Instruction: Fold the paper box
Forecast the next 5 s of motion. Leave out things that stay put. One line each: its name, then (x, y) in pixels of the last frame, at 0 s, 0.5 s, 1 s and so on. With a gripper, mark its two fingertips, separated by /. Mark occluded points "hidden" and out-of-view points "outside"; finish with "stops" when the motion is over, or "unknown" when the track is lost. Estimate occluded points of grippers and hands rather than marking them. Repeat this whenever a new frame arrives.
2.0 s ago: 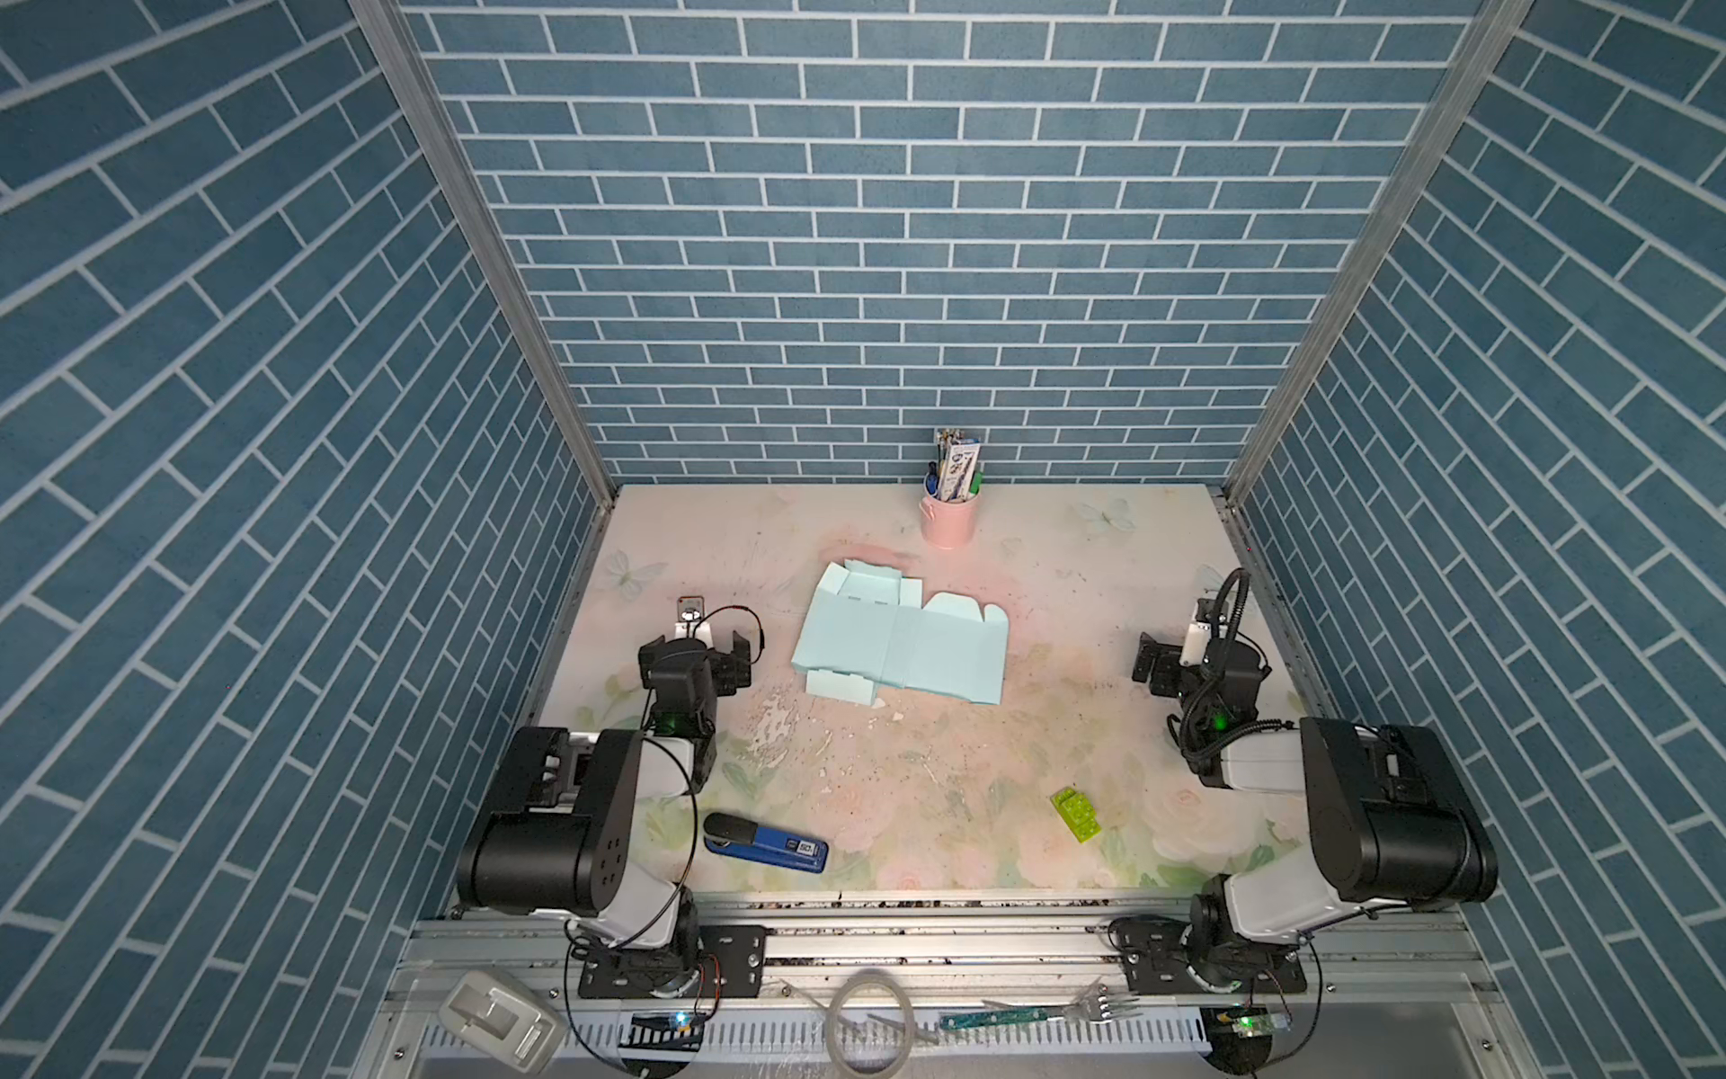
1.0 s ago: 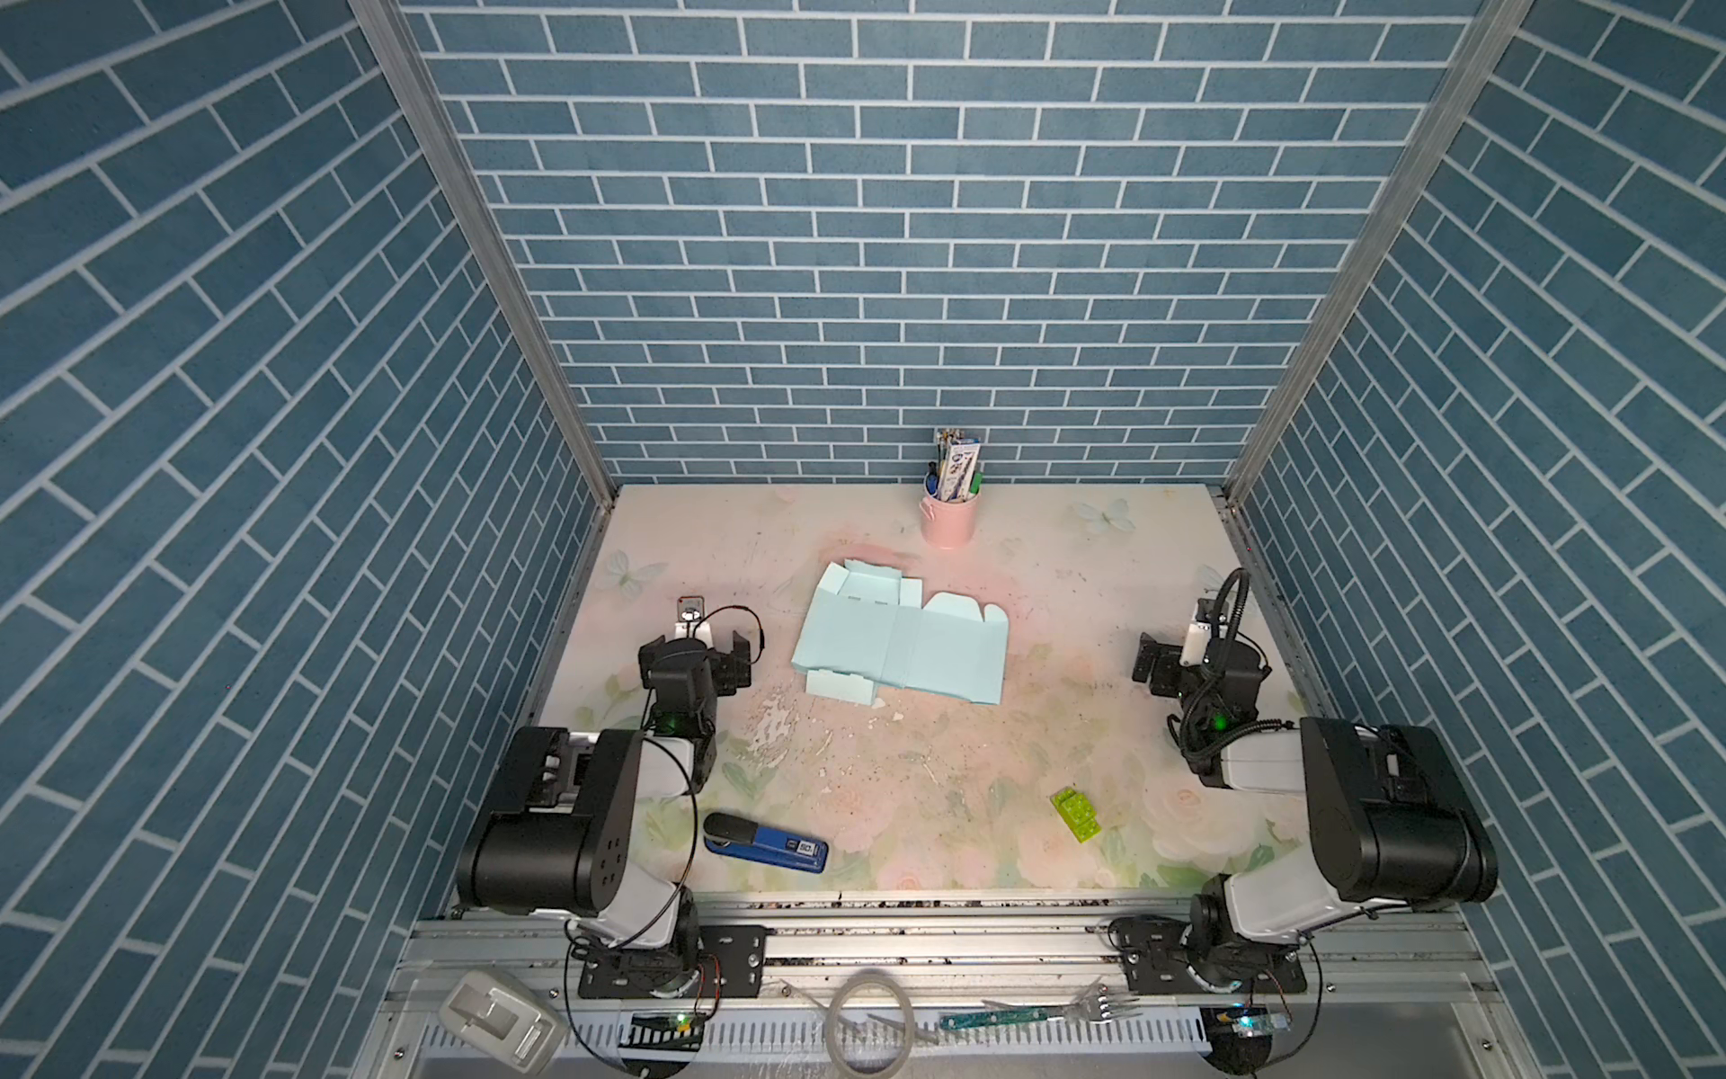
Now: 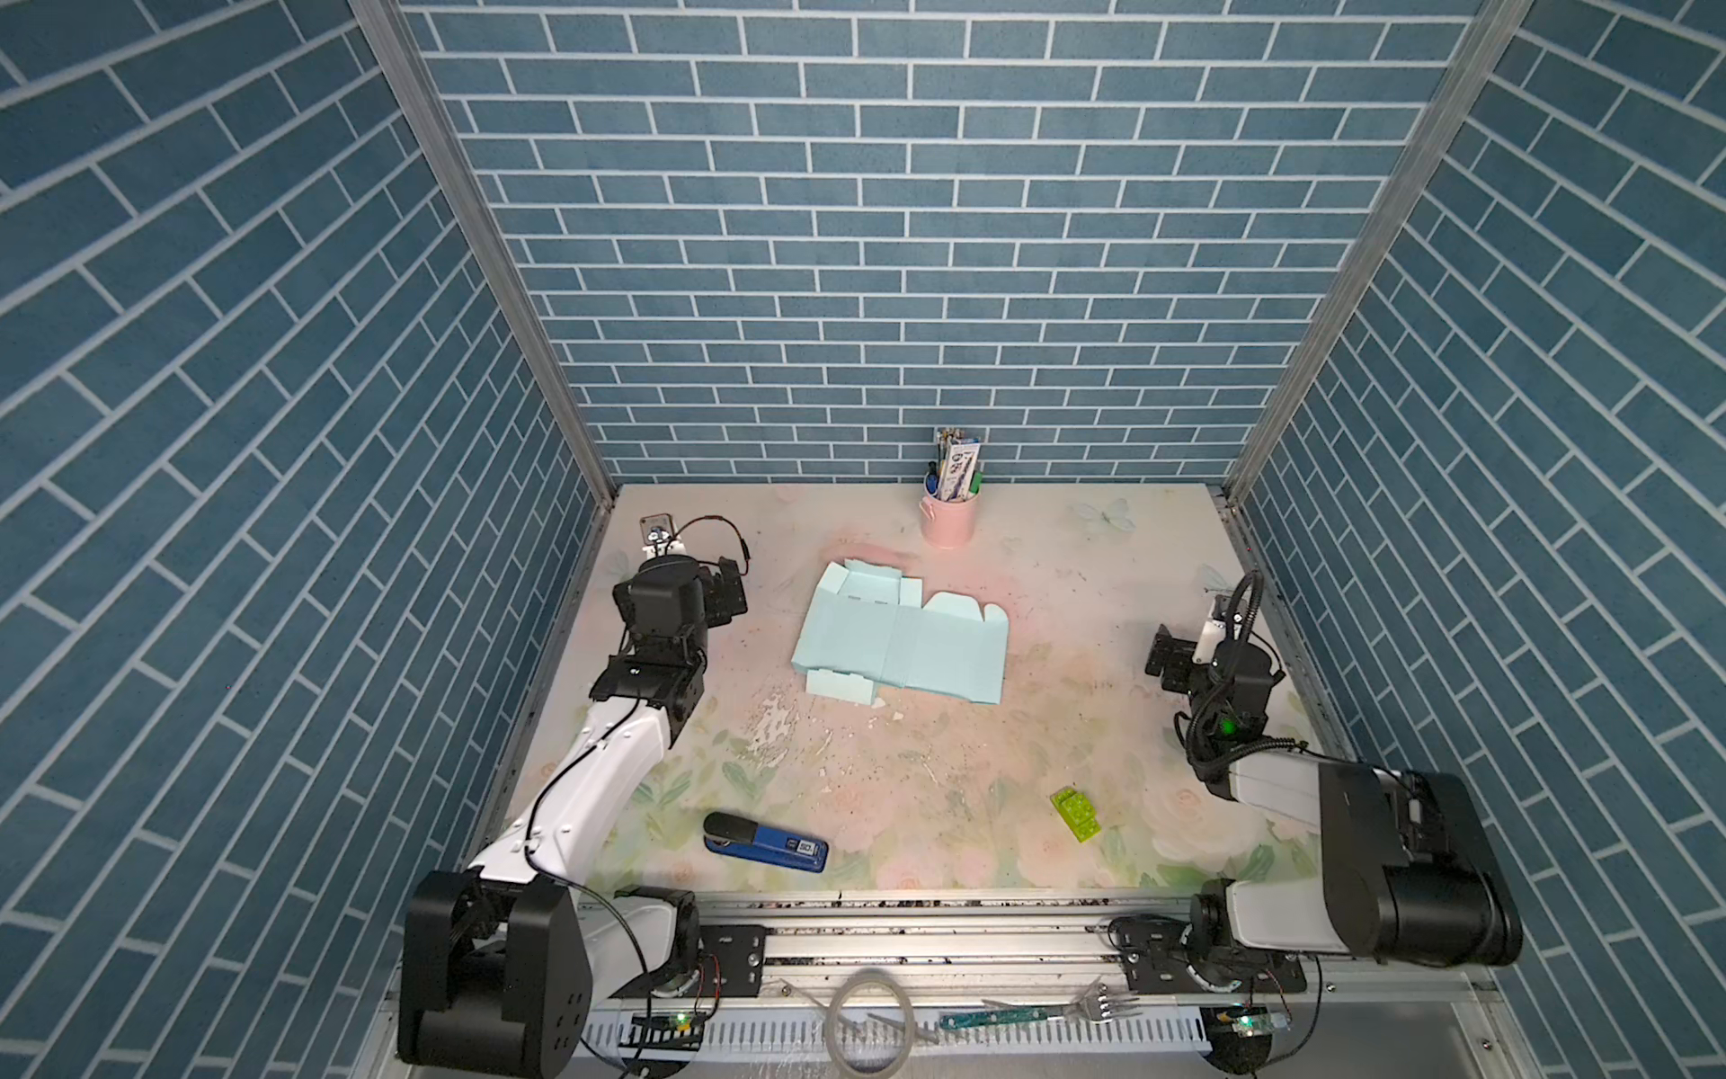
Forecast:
light blue paper box: (898, 637) (898, 637) (898, 637) (901, 635) (906, 634) (911, 632) (920, 639) (946, 659) stops
robot's left gripper: (650, 577)/(722, 562) (695, 585)/(761, 574) (747, 618)/(805, 606) (777, 642)/(818, 631) (805, 642)/(821, 638) (823, 630)/(824, 630) (831, 632)/(832, 632) (862, 632)/(863, 632) (871, 636)/(871, 637) stops
robot's right gripper: (1162, 630)/(1229, 642) (1162, 585)/(1222, 605) (1030, 627)/(1077, 624) (998, 650)/(1042, 642) (997, 656)/(1040, 648) (996, 654)/(1039, 645) (990, 642)/(1034, 628) (968, 611)/(1007, 583) (946, 592)/(978, 565) (944, 580)/(959, 568) (944, 575)/(945, 575)

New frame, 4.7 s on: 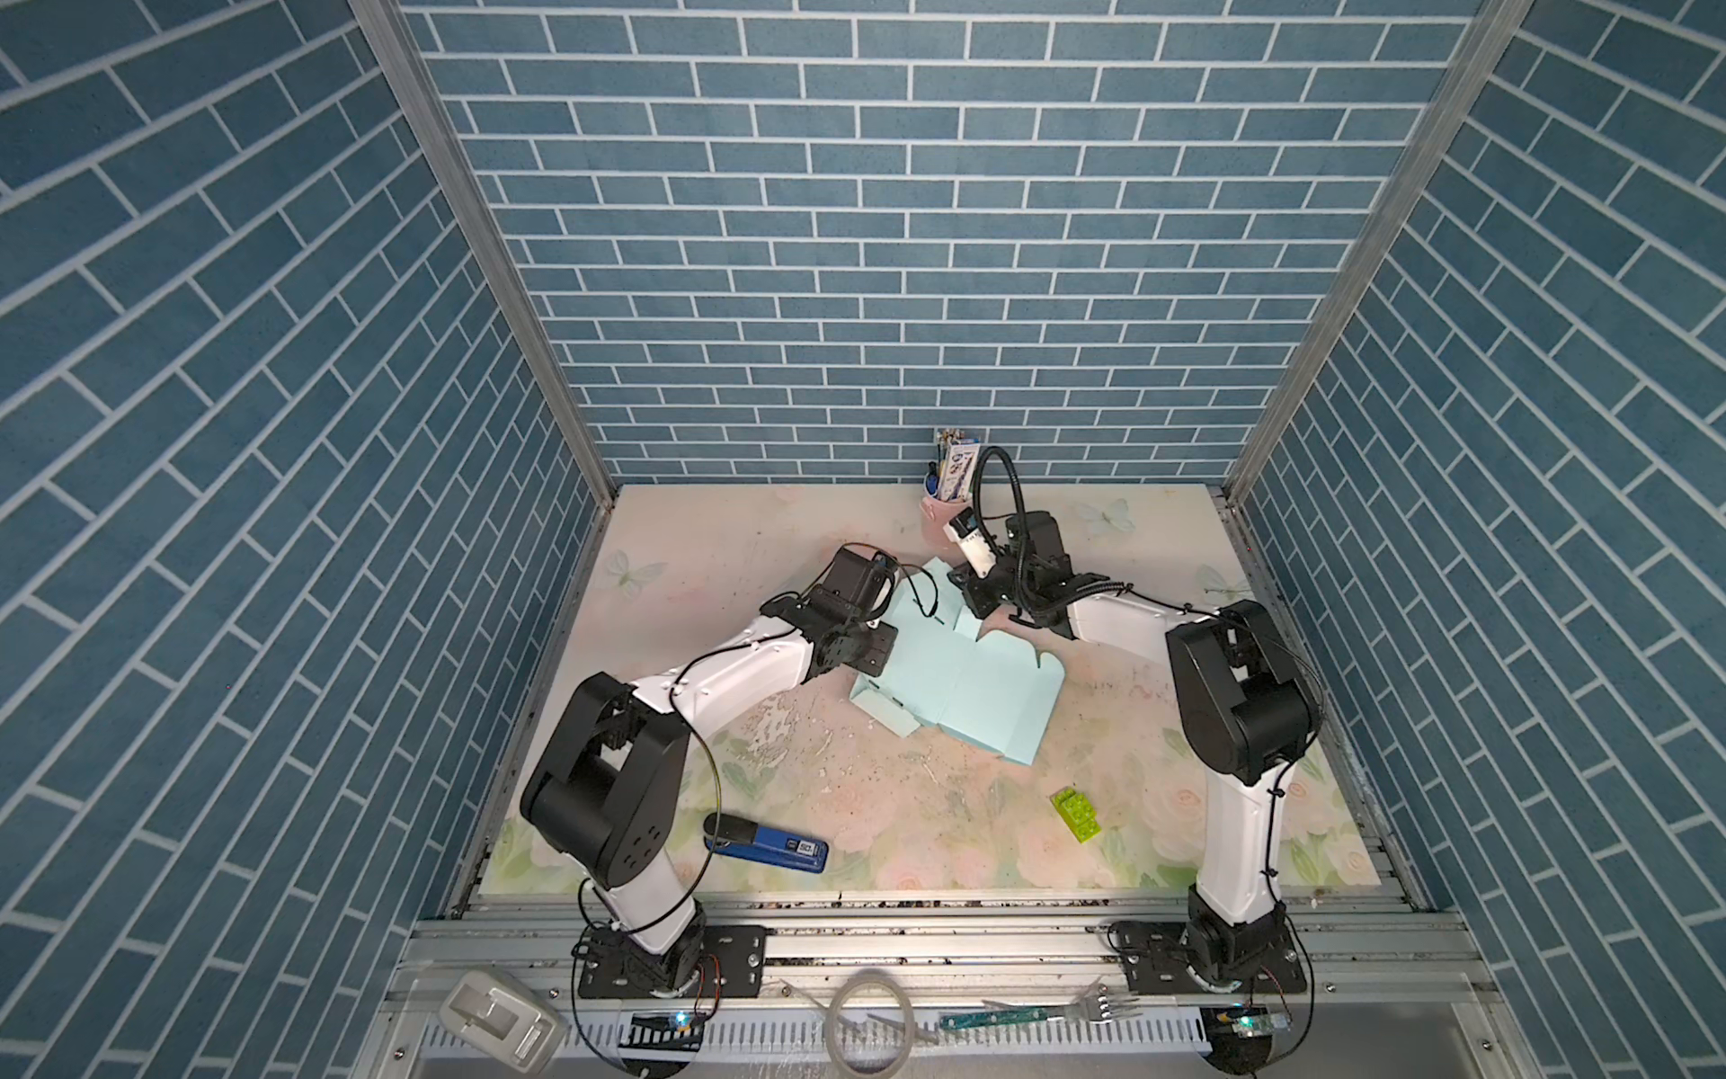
light blue paper box: (955, 672) (941, 658) (922, 650) (916, 668) (916, 674) (919, 677) (922, 673) (917, 675) (901, 677) (891, 682) (888, 685)
robot's left gripper: (873, 640)/(873, 640) (852, 624)/(876, 633) (796, 591)/(849, 598) (792, 596)/(845, 598) (811, 617)/(860, 618) (845, 621)/(869, 623) (865, 614)/(867, 614) (894, 623)/(896, 623) (821, 591)/(872, 589) (831, 584)/(868, 582) (808, 606)/(849, 603)
robot's right gripper: (948, 576)/(953, 572) (945, 568)/(946, 568) (961, 567)/(962, 567) (989, 614)/(990, 614) (997, 631)/(998, 632) (1002, 632)/(1003, 632) (1001, 632)/(1002, 632) (997, 632)/(998, 633) (981, 628)/(982, 628) (968, 629)/(968, 629) (966, 634)/(967, 634)

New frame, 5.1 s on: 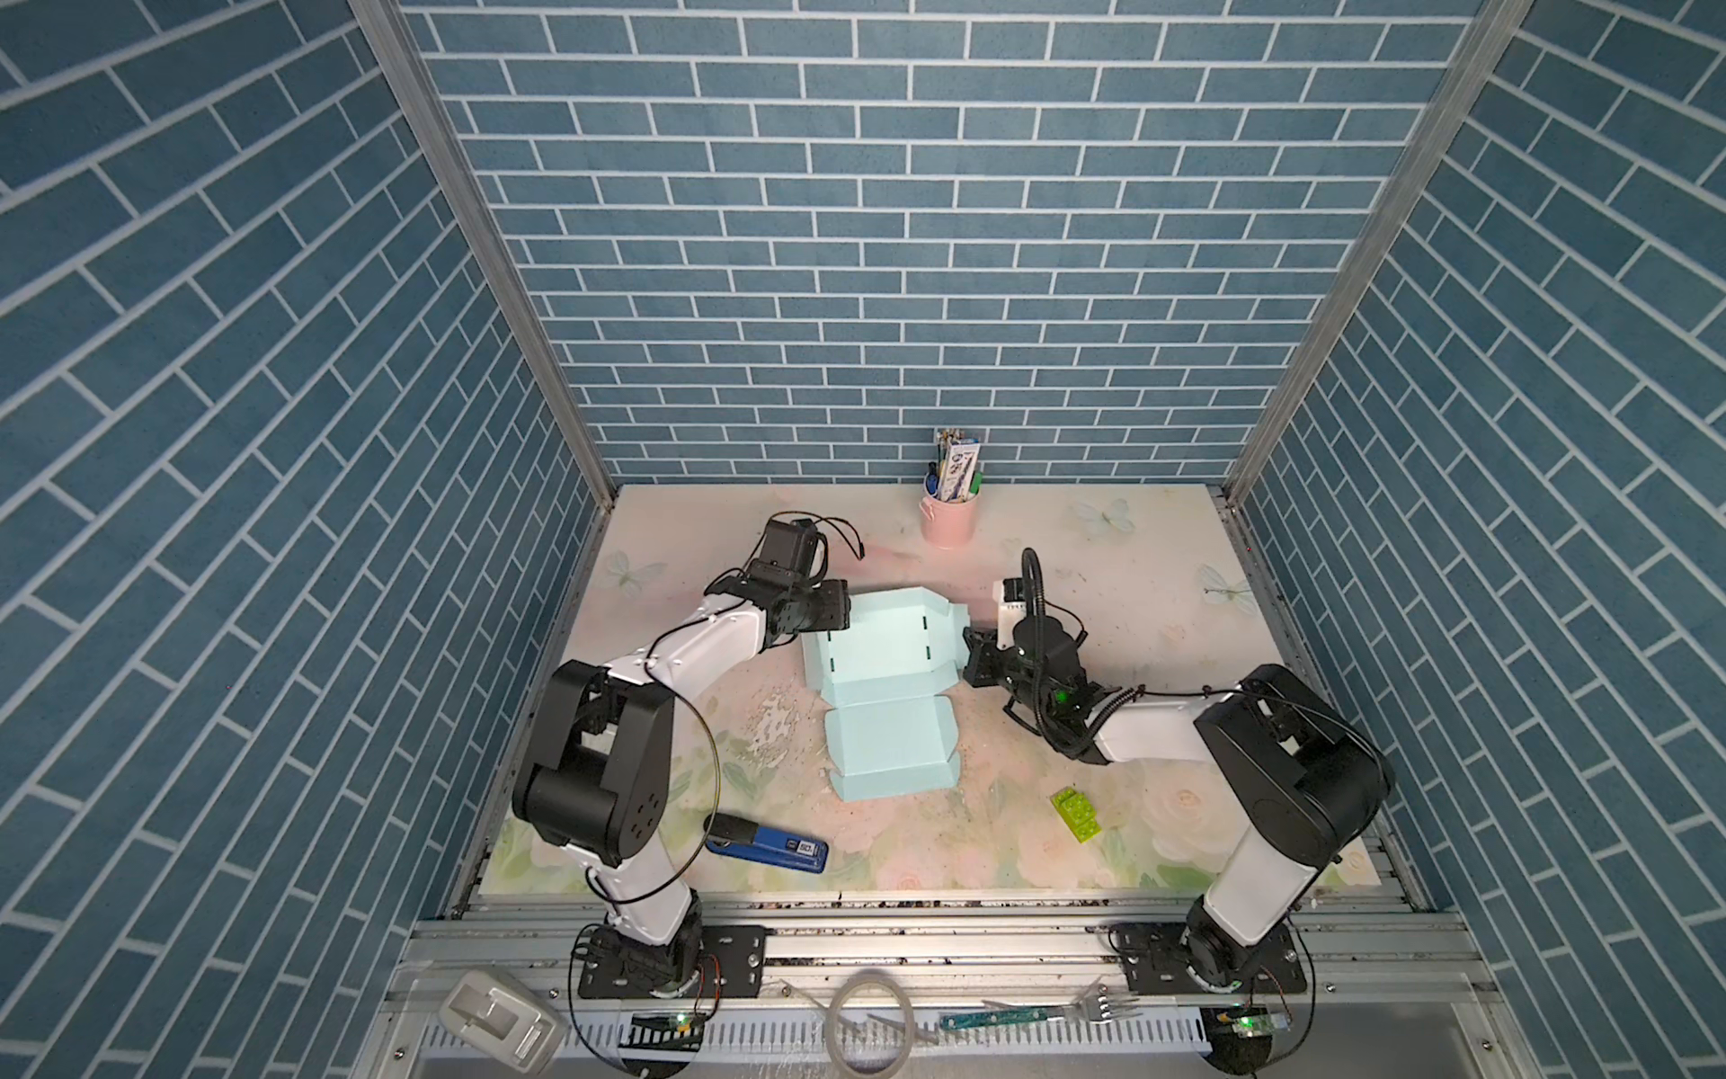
robot's left gripper: (812, 607)/(848, 604) (823, 616)/(841, 613) (838, 611)/(842, 610) (843, 607)/(843, 607) stops
robot's right gripper: (965, 632)/(965, 632) (970, 627)/(970, 627) (974, 625)/(975, 625) (973, 622)/(988, 621) (959, 551)/(986, 545) (934, 597)/(957, 597) (926, 603)/(948, 609) (949, 586)/(972, 592) (922, 615)/(944, 622) (949, 623)/(974, 633) (958, 618)/(984, 629)

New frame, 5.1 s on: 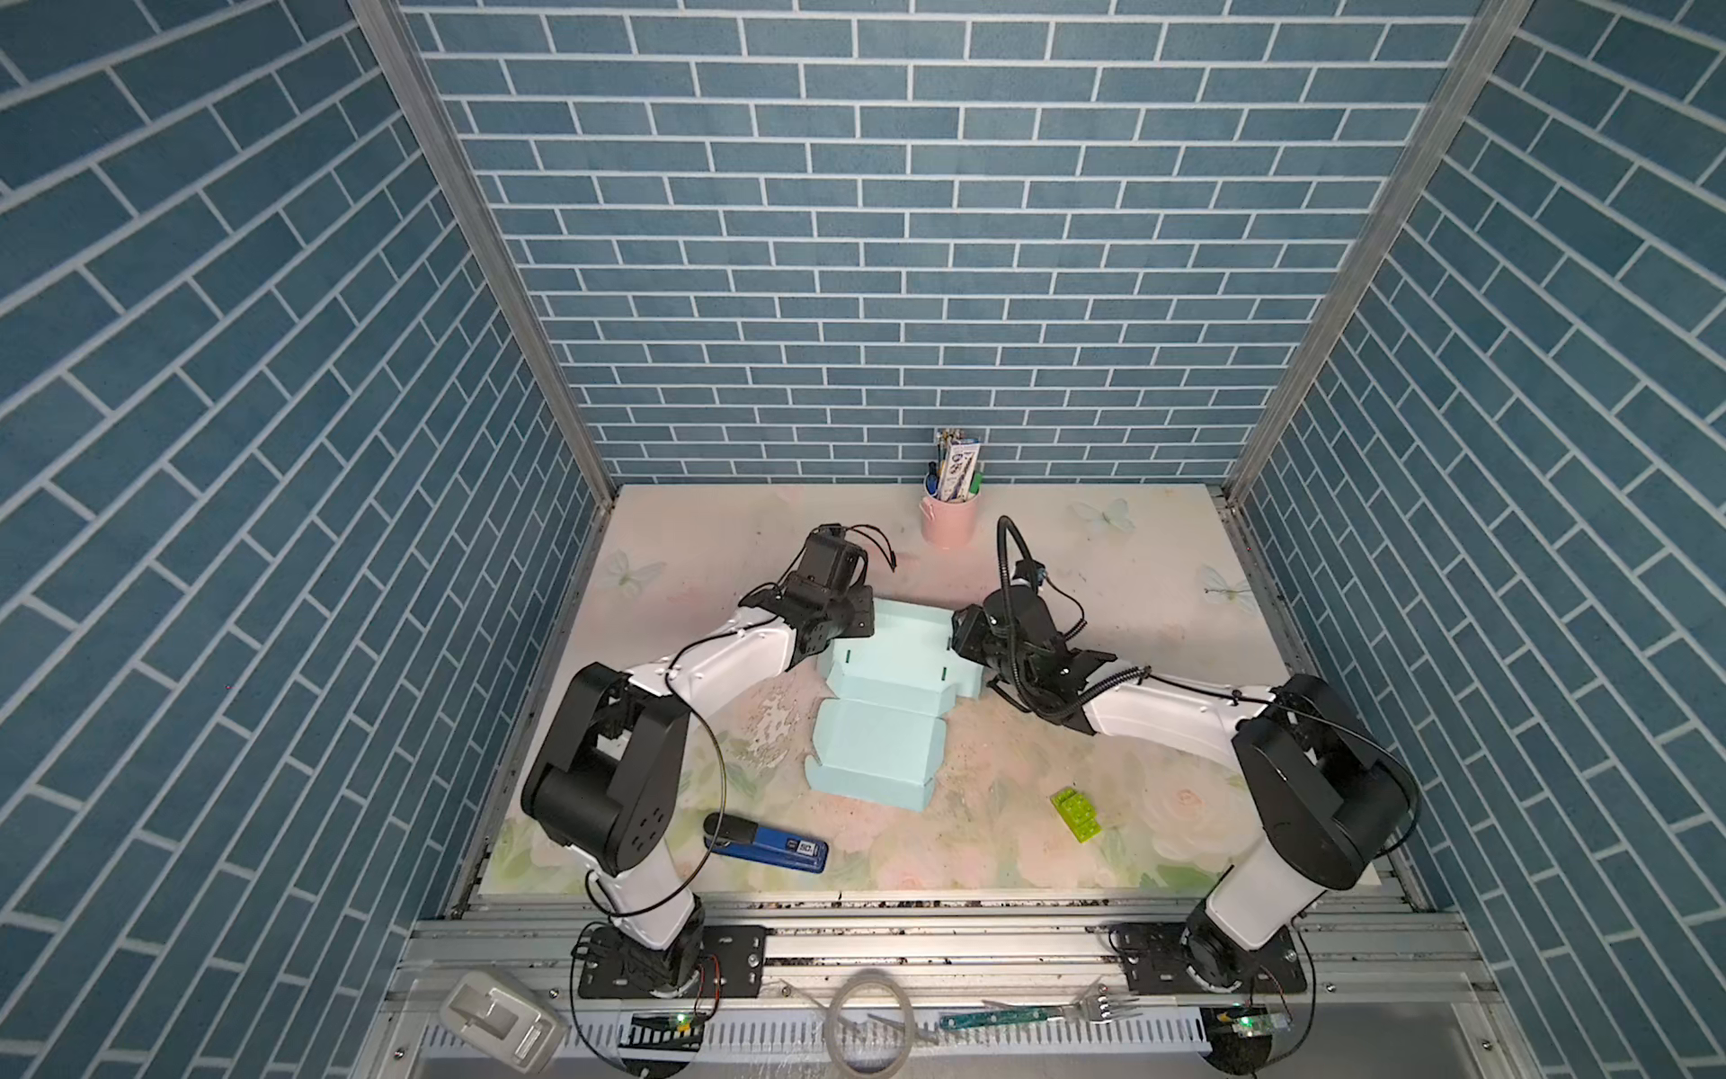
light blue paper box: (890, 696) (883, 700) (875, 703) (876, 706) (883, 696) (885, 695) (885, 696) (885, 696) (874, 699) (904, 685) (918, 673)
robot's right gripper: (956, 614)/(982, 625) (917, 620)/(942, 629) (939, 609)/(963, 614) (925, 578)/(945, 571) (932, 603)/(948, 594) (923, 616)/(936, 606) (921, 618)/(929, 610) (924, 624)/(930, 619) (930, 627)/(931, 626) (949, 611)/(950, 610) (958, 599)/(959, 597)

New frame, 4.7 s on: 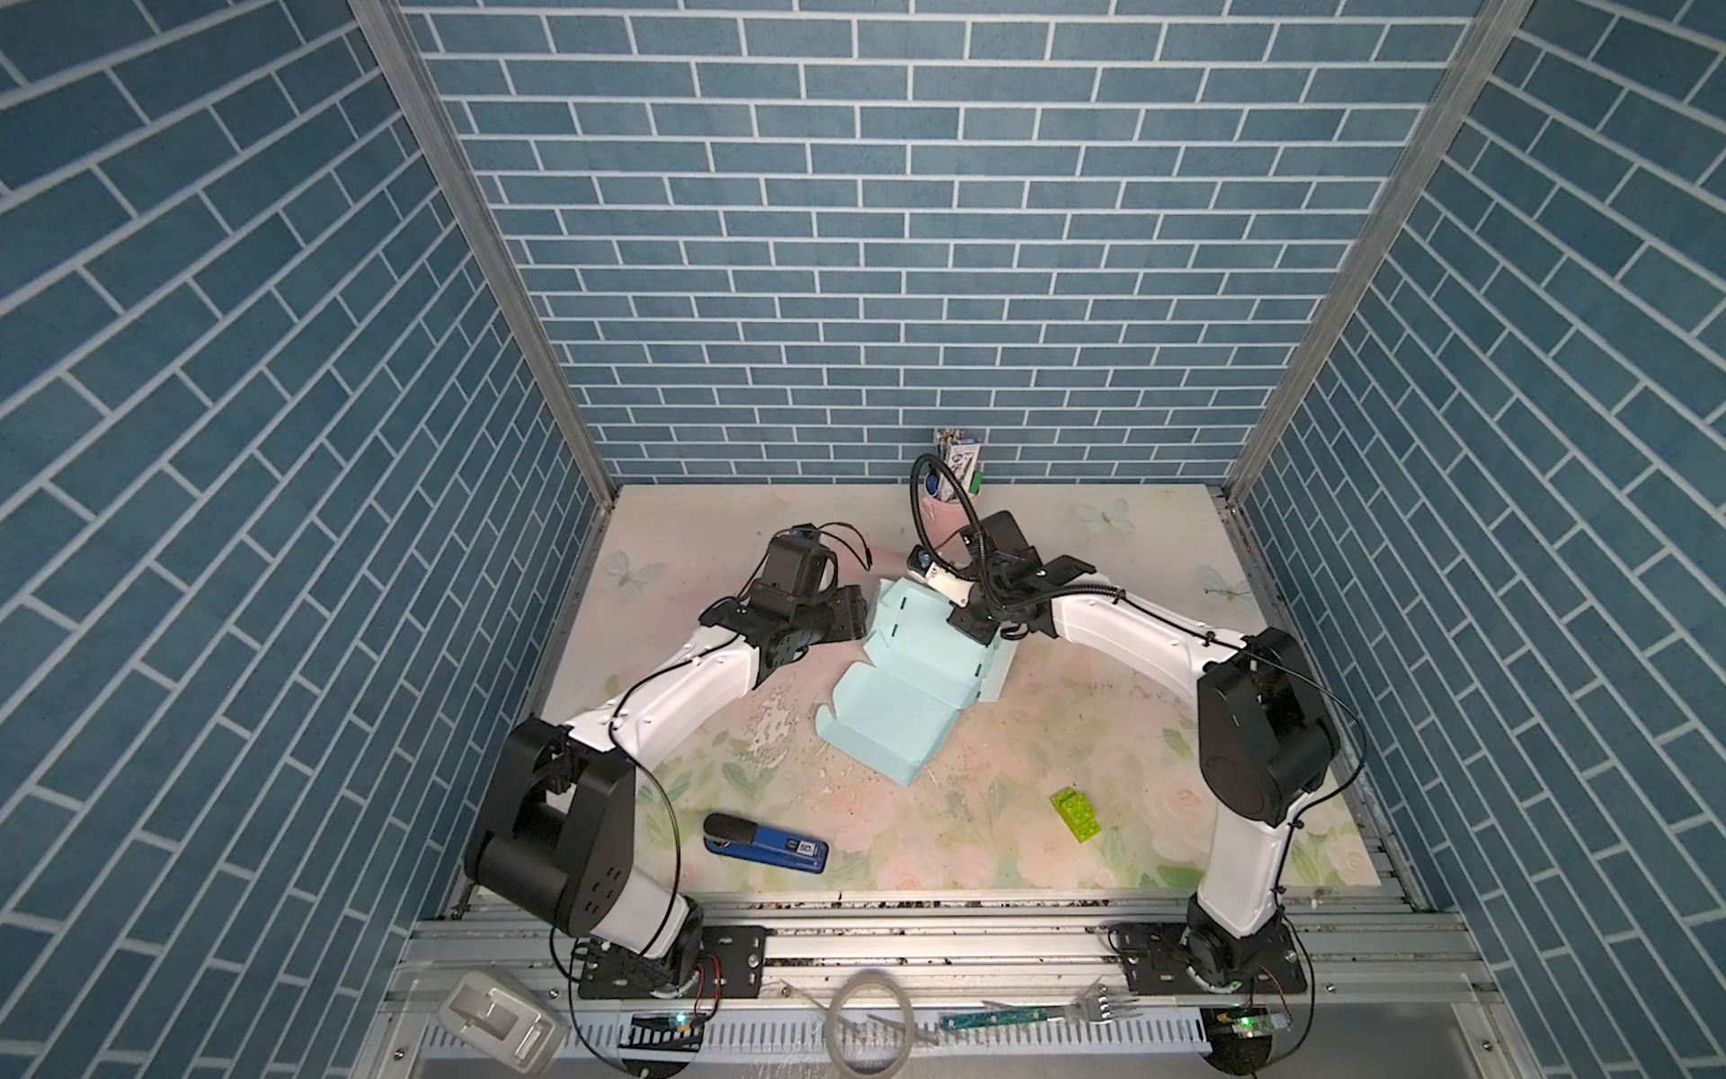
robot's left gripper: (823, 611)/(865, 606) (826, 622)/(867, 617) (842, 609)/(880, 605) (848, 615)/(879, 613) (875, 600)/(883, 601) (872, 605)/(872, 605) (879, 608)/(880, 608) (882, 619)/(884, 619) (862, 613)/(884, 612) (830, 610)/(855, 607) (820, 621)/(847, 619)

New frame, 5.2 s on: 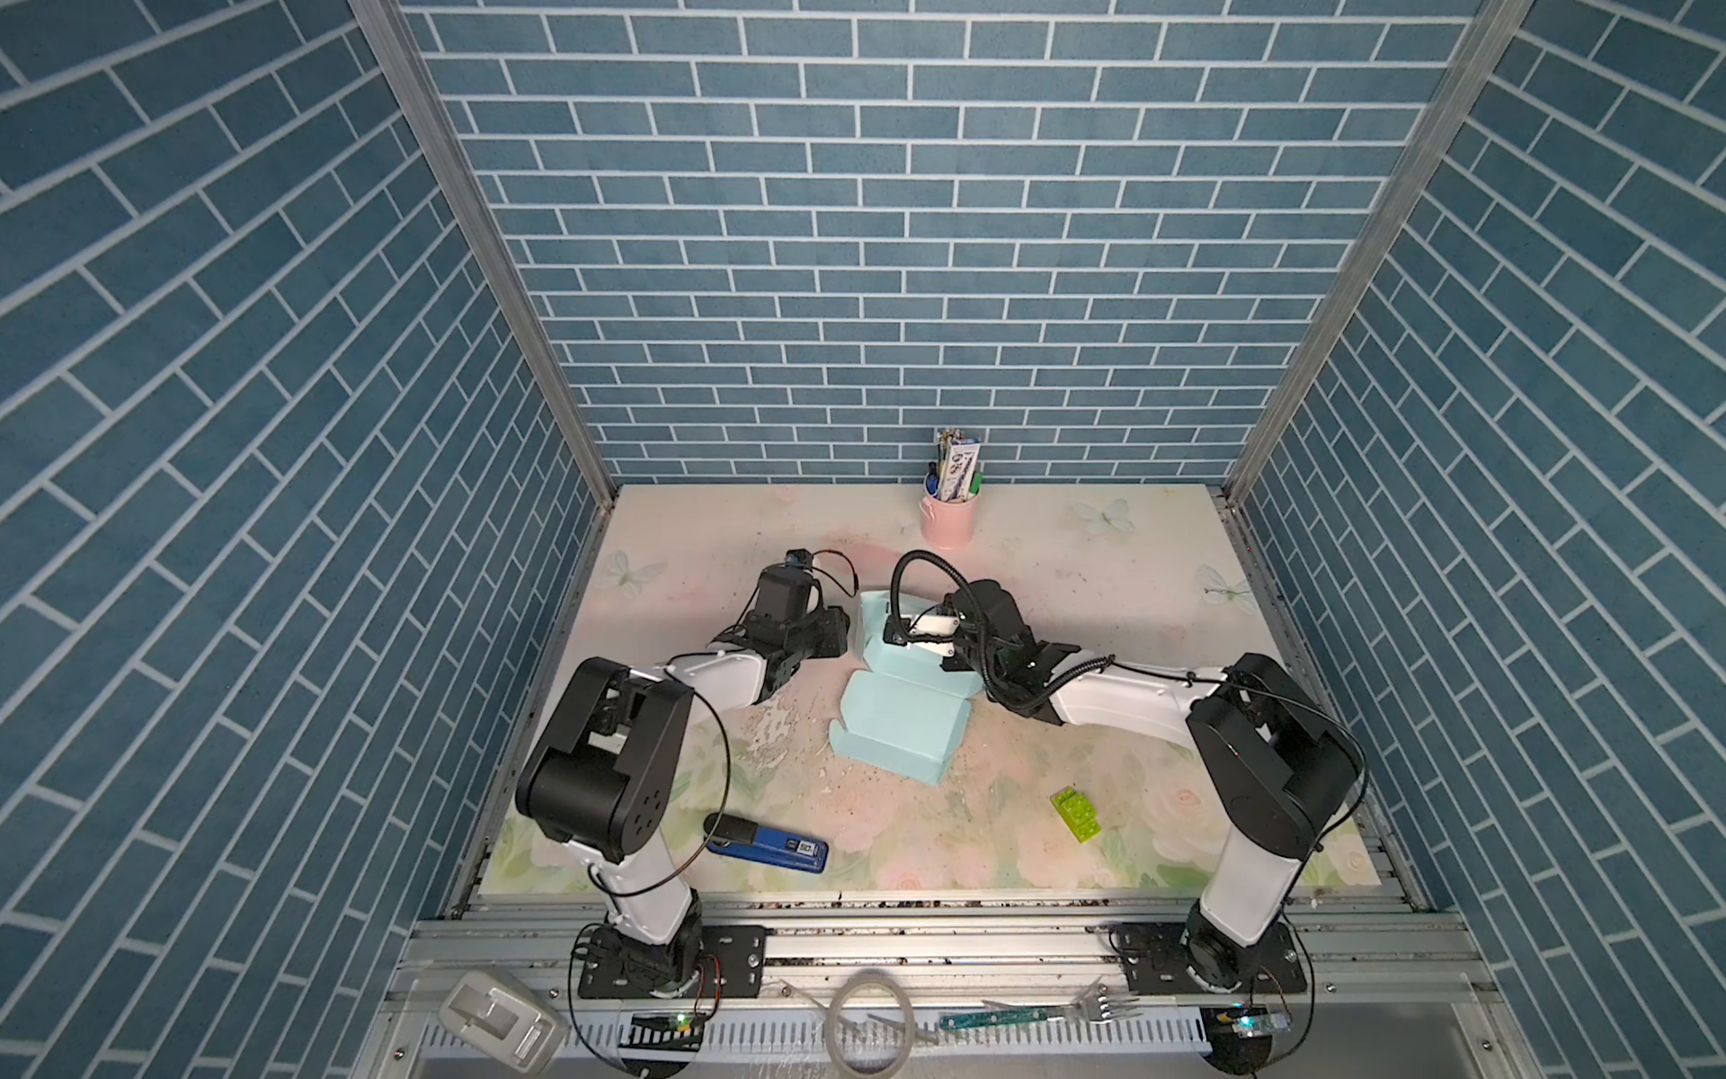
robot's left gripper: (819, 622)/(848, 620) (838, 614)/(866, 617) (849, 630)/(876, 636) (858, 624)/(885, 633) (863, 629)/(892, 640) (864, 627)/(894, 640) (871, 631)/(906, 650) (870, 632)/(907, 653) (855, 633)/(895, 653) (830, 657)/(867, 668) (834, 673)/(862, 680)

